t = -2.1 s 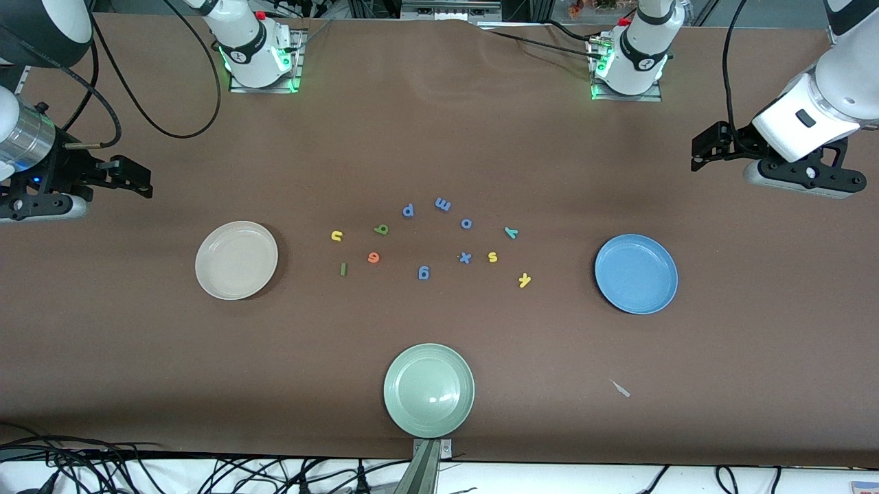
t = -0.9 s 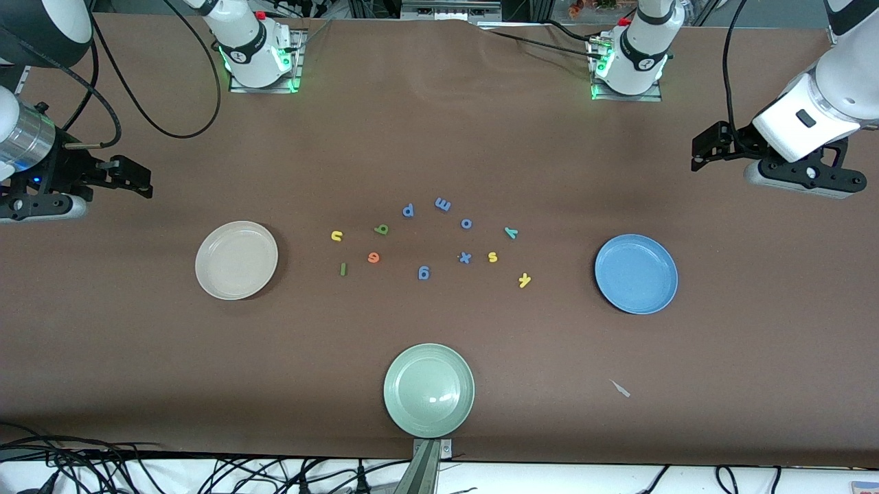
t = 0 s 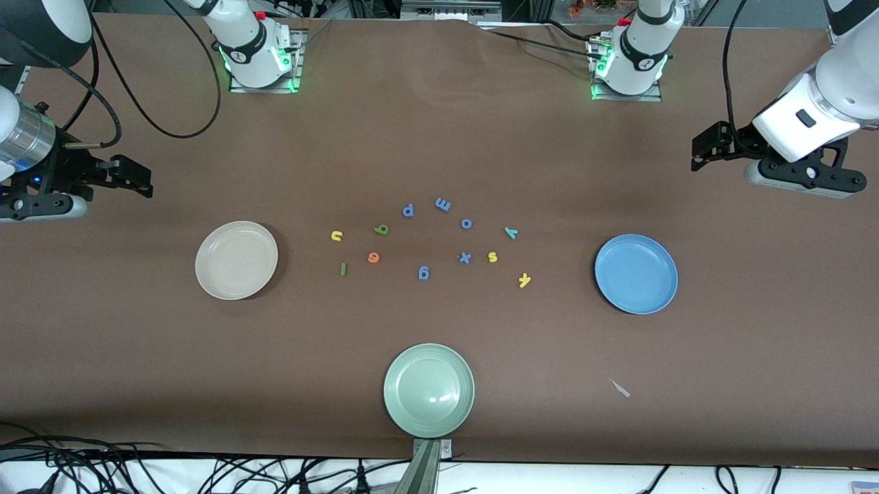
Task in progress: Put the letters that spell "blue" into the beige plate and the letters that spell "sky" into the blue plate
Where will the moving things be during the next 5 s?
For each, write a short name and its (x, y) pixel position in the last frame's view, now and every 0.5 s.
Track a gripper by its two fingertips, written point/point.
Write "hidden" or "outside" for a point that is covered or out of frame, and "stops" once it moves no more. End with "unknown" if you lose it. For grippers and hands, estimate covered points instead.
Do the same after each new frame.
robot's left gripper: (694, 166)/(748, 175) (694, 166)/(748, 175) (695, 166)/(749, 175) (697, 166)/(750, 175) (697, 166)/(750, 175) (697, 166)/(750, 175) (695, 165)/(749, 175) (633, 196)/(677, 209) (542, 227)/(581, 246) (519, 246)/(554, 267) (515, 259)/(545, 280)
robot's right gripper: (95, 197)/(149, 194) (95, 197)/(149, 194) (95, 197)/(149, 194) (95, 196)/(149, 194) (95, 196)/(149, 194) (95, 196)/(149, 194) (95, 196)/(149, 194) (96, 197)/(150, 194) (119, 204)/(171, 199) (204, 233)/(250, 222) (276, 248)/(318, 244)

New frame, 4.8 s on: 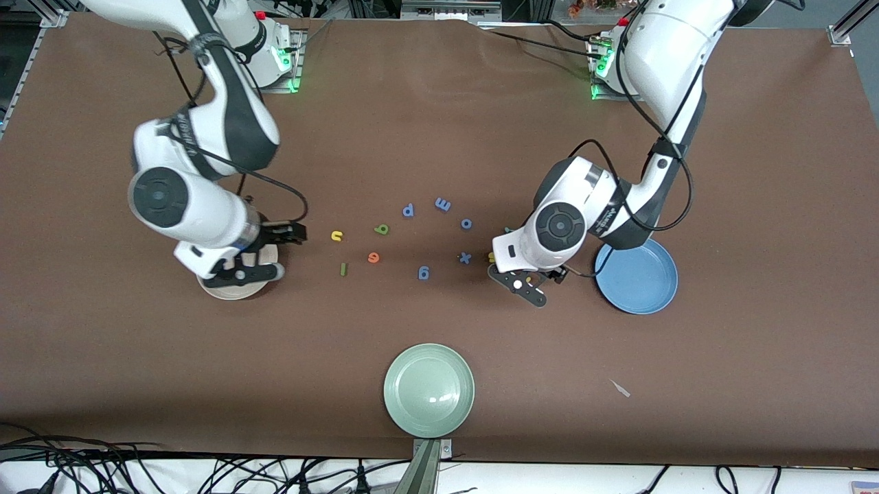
yellow letter k: (525, 280) (525, 280) (525, 280) (525, 280) (525, 280) hidden hidden hidden (629, 265) stops
robot's left gripper: (513, 252)/(545, 272) (510, 267)/(534, 285) (515, 268)/(536, 286) (518, 271)/(532, 283) (521, 274)/(528, 280) (538, 267)/(545, 274) (600, 256)/(608, 263) (623, 255)/(634, 265) (591, 244)/(620, 272) (527, 225)/(562, 240) (499, 218)/(534, 216)
robot's right gripper: (253, 245)/(296, 240) (304, 240)/(343, 240) (314, 229)/(350, 231) (316, 234)/(348, 237) (321, 233)/(343, 236) (324, 236)/(343, 238) (328, 238)/(341, 239) (329, 239)/(339, 240) (330, 239)/(339, 240) (329, 238)/(338, 238) (311, 242)/(322, 243)

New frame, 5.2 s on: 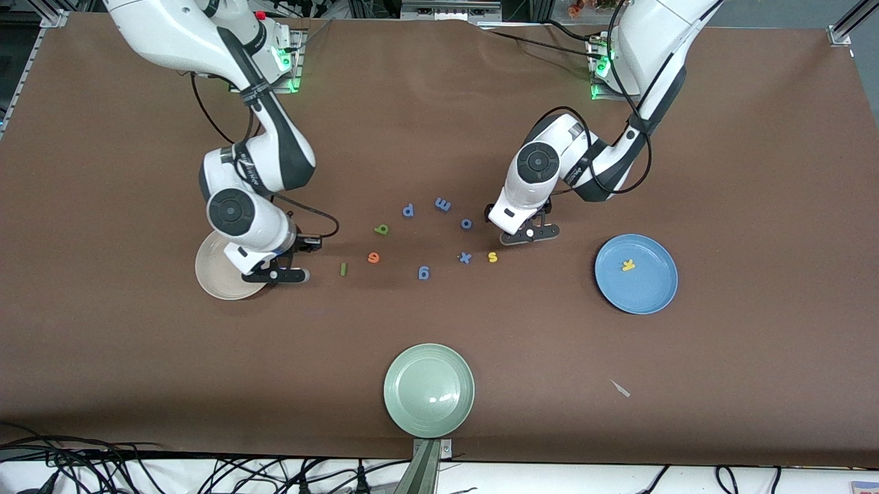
robot's left gripper: (496, 220)/(530, 215) (496, 227)/(521, 222) (503, 232)/(520, 228) (509, 233)/(518, 231) (509, 233)/(518, 231) (551, 240)/(560, 240) (613, 254)/(625, 257) (574, 249)/(610, 263) (504, 235)/(540, 247) (484, 242)/(519, 244) (480, 249)/(506, 250)
robot's right gripper: (296, 248)/(307, 248) (256, 257)/(266, 256) (243, 260)/(255, 258) (248, 266)/(284, 261) (285, 262)/(323, 258) (312, 263)/(349, 259) (319, 263)/(354, 259) (326, 267)/(355, 264) (338, 268)/(346, 267) (330, 266)/(333, 266) (270, 261)/(274, 260)

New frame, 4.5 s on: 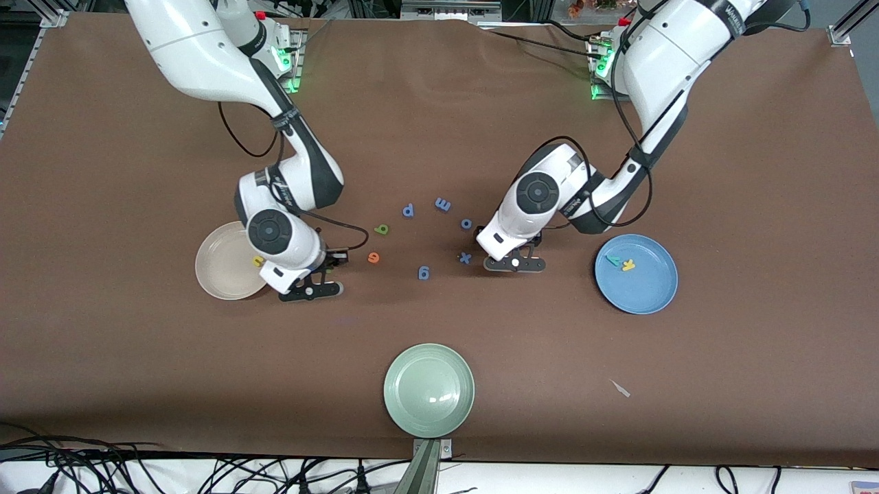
robot's left gripper: (484, 243)/(518, 244) (481, 250)/(505, 250) (485, 255)/(504, 255) (486, 257)/(499, 257) (506, 255)/(514, 255) (584, 255)/(593, 258) (615, 249)/(624, 252) (606, 248)/(633, 259) (628, 218)/(675, 232) (682, 205)/(738, 214) (694, 175)/(746, 179)
robot's right gripper: (326, 265)/(330, 265) (265, 260)/(269, 259) (240, 258)/(259, 253) (273, 259)/(309, 253) (321, 250)/(358, 250) (352, 258)/(387, 260) (360, 257)/(386, 259) (368, 259)/(378, 260) (346, 259)/(357, 259) (282, 253)/(293, 251) (237, 255)/(254, 252)

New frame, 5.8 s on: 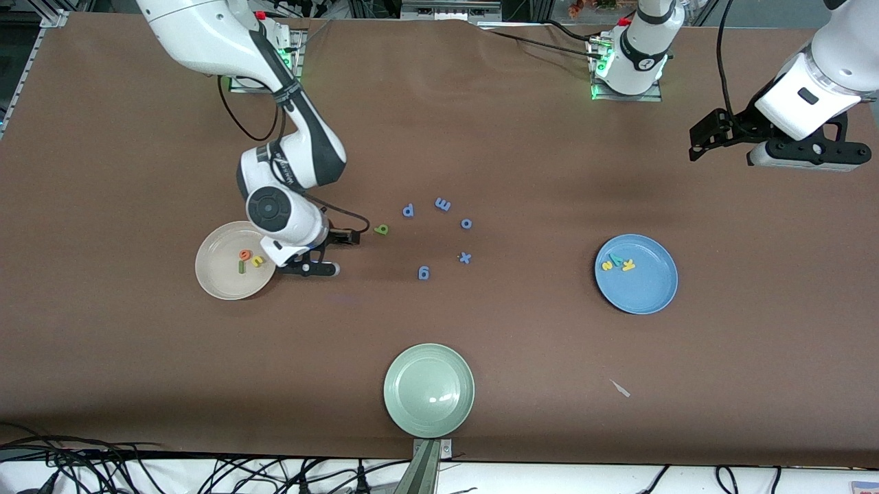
robot's right gripper: (312, 239)/(348, 241) (352, 228)/(386, 235) (363, 226)/(396, 234) (370, 227)/(395, 233) (376, 229)/(390, 233) (375, 231)/(388, 234) (335, 239)/(348, 241) (273, 248)/(288, 247) (233, 253)/(254, 252) (241, 249)/(280, 246) (251, 223)/(294, 221)

